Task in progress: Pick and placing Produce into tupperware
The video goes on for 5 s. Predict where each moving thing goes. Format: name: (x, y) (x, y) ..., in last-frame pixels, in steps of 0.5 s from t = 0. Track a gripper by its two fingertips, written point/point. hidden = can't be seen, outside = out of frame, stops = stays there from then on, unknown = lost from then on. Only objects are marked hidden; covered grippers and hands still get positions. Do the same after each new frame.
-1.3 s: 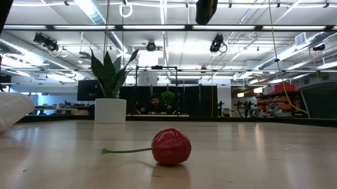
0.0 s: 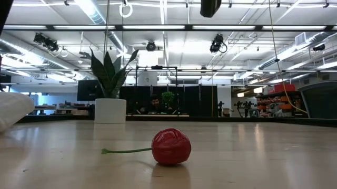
red cherry with green stem: (170, 147) (170, 147) (170, 147) (170, 147) (170, 147) (170, 147) (170, 147) (168, 147) (207, 99) hidden hidden
robot's left gripper: outside outside outside outside (149, 67)/(145, 56) (141, 125)/(136, 124) (134, 130)/(131, 126) (131, 158)/(131, 160) (140, 155)/(140, 155) outside outside

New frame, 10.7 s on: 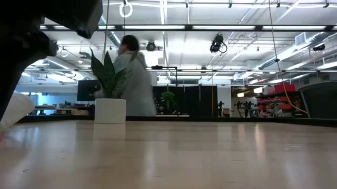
robot's left gripper: outside outside (2, 145)/outside outside outside outside outside outside outside outside outside

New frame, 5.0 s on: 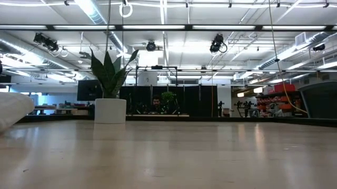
robot's left gripper: outside outside outside outside outside (81, 9)/(80, 2) (90, 26)/(89, 19) (92, 45)/(92, 38) stops
robot's right gripper: outside outside outside outside outside/(233, 9) outside/(242, 9) outside/(257, 10) (262, 8)/(257, 19) (257, 21)/(254, 31) (256, 40)/(253, 49) (258, 57)/(256, 65)

